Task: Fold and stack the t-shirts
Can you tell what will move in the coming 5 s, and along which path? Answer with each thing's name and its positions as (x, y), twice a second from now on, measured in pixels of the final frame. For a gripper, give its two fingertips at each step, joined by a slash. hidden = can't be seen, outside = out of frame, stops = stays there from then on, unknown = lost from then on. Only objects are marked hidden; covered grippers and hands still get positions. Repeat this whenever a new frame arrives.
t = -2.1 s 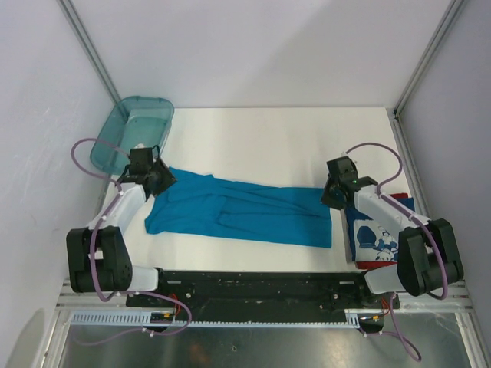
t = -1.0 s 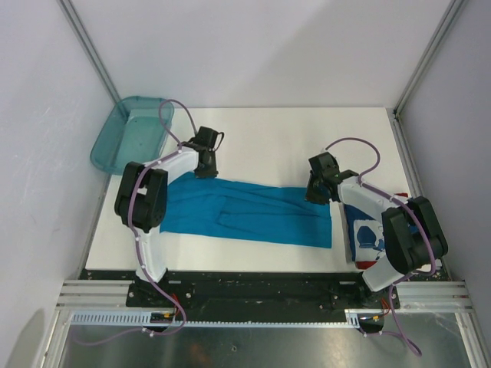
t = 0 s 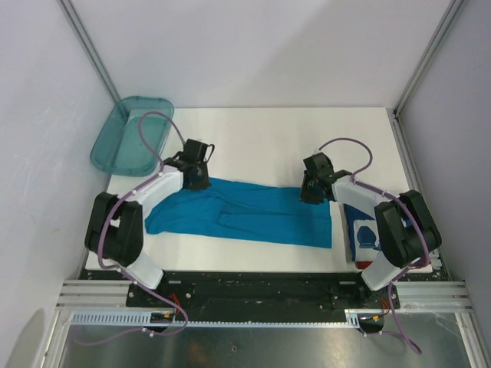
robot's left gripper: (204, 187)/(204, 187) (203, 212)/(203, 212) (195, 206)/(201, 203) (183, 194)/(190, 191) (183, 198)/(187, 196) (182, 195)/(182, 195) (181, 216)/(185, 213) (173, 212)/(179, 208) (170, 220)/(174, 216) stops
robot's right gripper: (300, 199)/(304, 200) (295, 200)/(300, 201) (294, 199)/(298, 200) (292, 199)/(296, 199) (291, 199)/(296, 200) (284, 201)/(289, 202) (267, 204)/(272, 204) (230, 212)/(236, 212) (202, 218)/(209, 217) (201, 219)/(208, 217) (205, 218)/(209, 217)

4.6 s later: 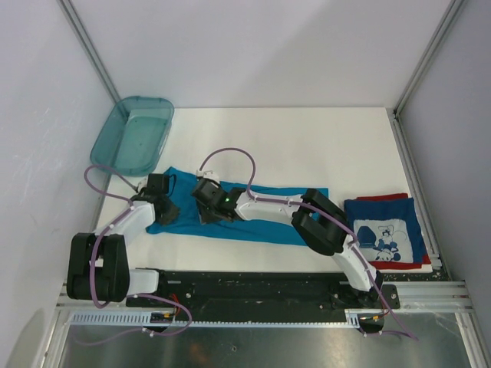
teal blue t-shirt: (237, 210) (237, 210) (237, 210) (237, 210) (237, 210) (237, 210) (237, 210) (238, 210) (246, 207) (259, 201) (268, 193)
robot's left gripper: (171, 219)/(174, 217) (171, 219)/(173, 217) (171, 219)/(173, 217) (171, 218)/(173, 216) (165, 205)/(170, 199) (165, 215)/(170, 209) (164, 232)/(171, 222) (165, 233)/(171, 218) (169, 218)/(174, 212) (188, 188)/(194, 185) (215, 150)/(221, 150)
robot's right gripper: (202, 220)/(209, 218) (208, 217)/(208, 217) (214, 216)/(214, 216) (216, 221)/(219, 220) (229, 197)/(238, 196) (237, 197)/(245, 196) (246, 200)/(254, 199) (250, 201)/(257, 200) (255, 199)/(263, 198) (278, 194)/(285, 195) (297, 188)/(304, 190)

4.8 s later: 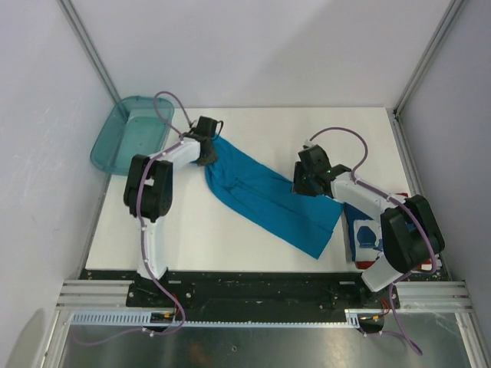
teal blue t-shirt: (269, 195) (268, 188) (268, 181) (268, 179) (268, 179) (265, 177) (261, 175) (257, 173) stops
robot's left gripper: (206, 164)/(211, 162) (222, 133)/(230, 132) (195, 132)/(204, 129) (201, 138)/(210, 134) (204, 136)/(205, 136) (197, 129)/(197, 129) (191, 130)/(198, 126) (202, 147)/(210, 143) (245, 222)/(254, 219) (270, 234)/(277, 230) (275, 239)/(281, 236)
robot's right gripper: (292, 191)/(300, 192) (302, 186)/(309, 188) (300, 191)/(307, 192) (299, 197)/(307, 198) (300, 197)/(308, 198) (299, 199)/(307, 200) (295, 201)/(304, 201) (301, 203)/(309, 204) (310, 198)/(318, 200) (316, 197)/(324, 200) (317, 199)/(325, 202)

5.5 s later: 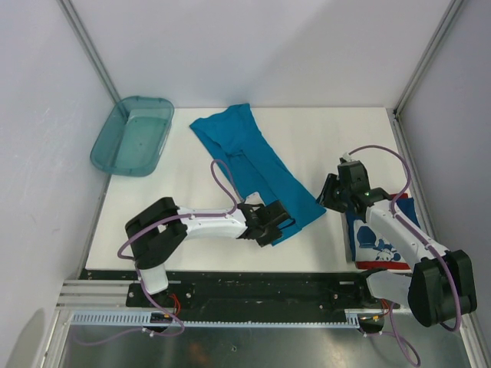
teal blue t-shirt: (256, 173) (256, 174) (255, 174) (255, 174) (253, 176) (243, 187) (241, 190) (240, 191) stops
robot's left gripper: (272, 240)/(278, 237) (269, 240)/(276, 237) (261, 241)/(269, 238) (267, 239)/(273, 237) (261, 241)/(261, 241) (225, 256)/(225, 256) (222, 259)/(222, 259) (220, 260)/(220, 260) (218, 261)/(218, 261) (211, 266)/(220, 263) (210, 261)/(218, 258)
robot's right gripper: (317, 202)/(325, 204) (317, 202)/(324, 205) (316, 206)/(324, 208) (316, 206)/(323, 208) (315, 207)/(323, 209) (295, 235)/(303, 236) (287, 249)/(295, 249) (283, 250)/(289, 250) (283, 261)/(283, 261) (284, 260)/(284, 260) (274, 232)/(281, 231)

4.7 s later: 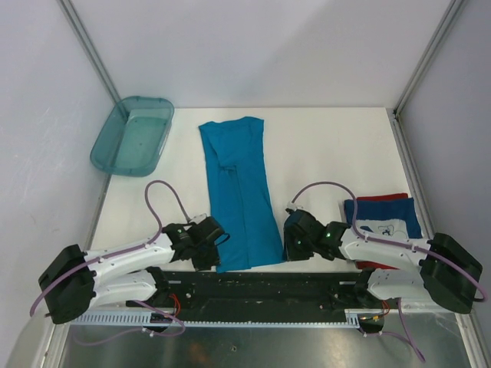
robot's left gripper: (211, 266)/(219, 264) (202, 239)/(209, 235) (203, 165)/(208, 161) (210, 159)/(215, 155) (210, 157)/(214, 153) (210, 157)/(214, 153) (209, 156)/(214, 152) (207, 151)/(215, 145) (218, 229)/(224, 227) (216, 262)/(222, 260) (210, 264)/(217, 261)
robot's right gripper: (283, 258)/(287, 258) (256, 194)/(261, 194) (232, 172)/(237, 173) (227, 171)/(232, 173) (226, 171)/(230, 172) (233, 172)/(233, 172) (236, 172)/(236, 172) (235, 167)/(240, 168) (270, 218)/(276, 218) (283, 248)/(289, 248) (283, 253)/(289, 254)

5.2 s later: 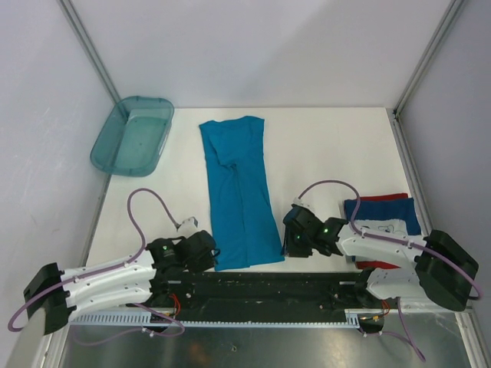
teal blue t-shirt: (241, 193) (241, 193) (240, 193) (240, 194) (240, 183) (239, 172) (238, 166) stops
robot's left gripper: (209, 265)/(216, 262) (212, 263)/(218, 261) (216, 264)/(221, 262) (219, 263)/(219, 263) (220, 236)/(220, 236) (217, 191)/(217, 191) (216, 176)/(216, 176) (214, 170)/(214, 170) (211, 171)/(211, 171) (202, 166)/(215, 160) (225, 171)/(225, 171)
robot's right gripper: (282, 254)/(288, 255) (278, 255)/(284, 256) (273, 254)/(279, 255) (276, 255)/(276, 255) (271, 232)/(271, 232) (262, 187)/(262, 187) (260, 165)/(260, 165) (261, 165)/(261, 165) (264, 162)/(264, 162) (261, 156)/(269, 158) (258, 161)/(258, 161)

